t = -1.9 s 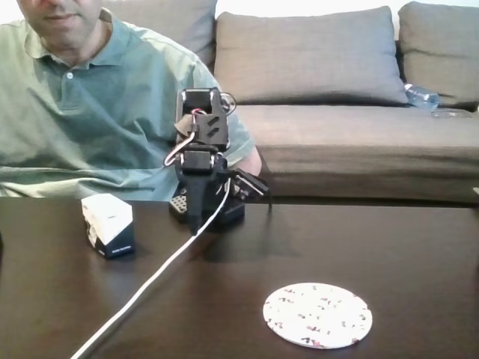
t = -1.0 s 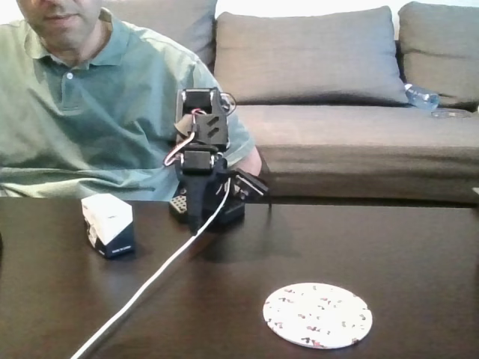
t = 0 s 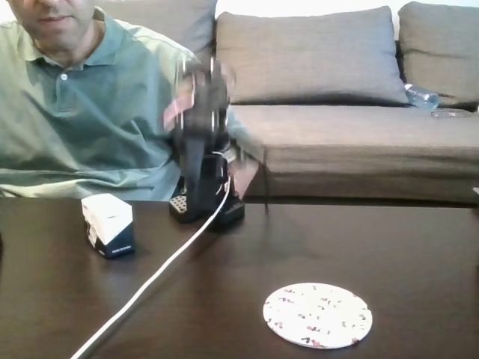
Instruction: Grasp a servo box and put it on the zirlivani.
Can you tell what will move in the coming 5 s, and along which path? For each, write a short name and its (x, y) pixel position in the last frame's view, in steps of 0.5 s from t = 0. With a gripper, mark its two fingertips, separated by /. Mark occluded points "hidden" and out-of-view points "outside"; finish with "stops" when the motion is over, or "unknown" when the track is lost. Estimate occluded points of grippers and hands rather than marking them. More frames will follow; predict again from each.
white and black servo box: (108, 225) (108, 225) (108, 225) (108, 225) (108, 225) (107, 222) (107, 218) (106, 165) (172, 132) (291, 186) (303, 222)
gripper: (192, 205)/(192, 205) (162, 130)/(152, 121) (120, 143)/(96, 136) (121, 190)/(95, 191) (118, 202)/(84, 207) (119, 219)/(85, 224) (122, 229)/(102, 233) (119, 183)/(99, 183) (183, 138)/(173, 131) (294, 185)/(306, 189) (327, 242)/(344, 255)

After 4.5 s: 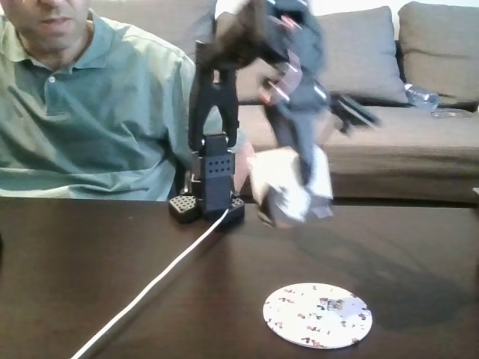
white and black servo box: (291, 186) (303, 222) (315, 258) (320, 272) (317, 281) (318, 284) stops
gripper: (294, 185)/(306, 189) (327, 242)/(344, 255) (326, 261)/(343, 276) (322, 263)/(338, 278) (317, 279)/(332, 297) (320, 280)/(348, 312) (333, 243)/(367, 266) (274, 155)/(287, 154) (209, 191)/(209, 191) (205, 208)/(205, 208) (205, 239)/(205, 239)

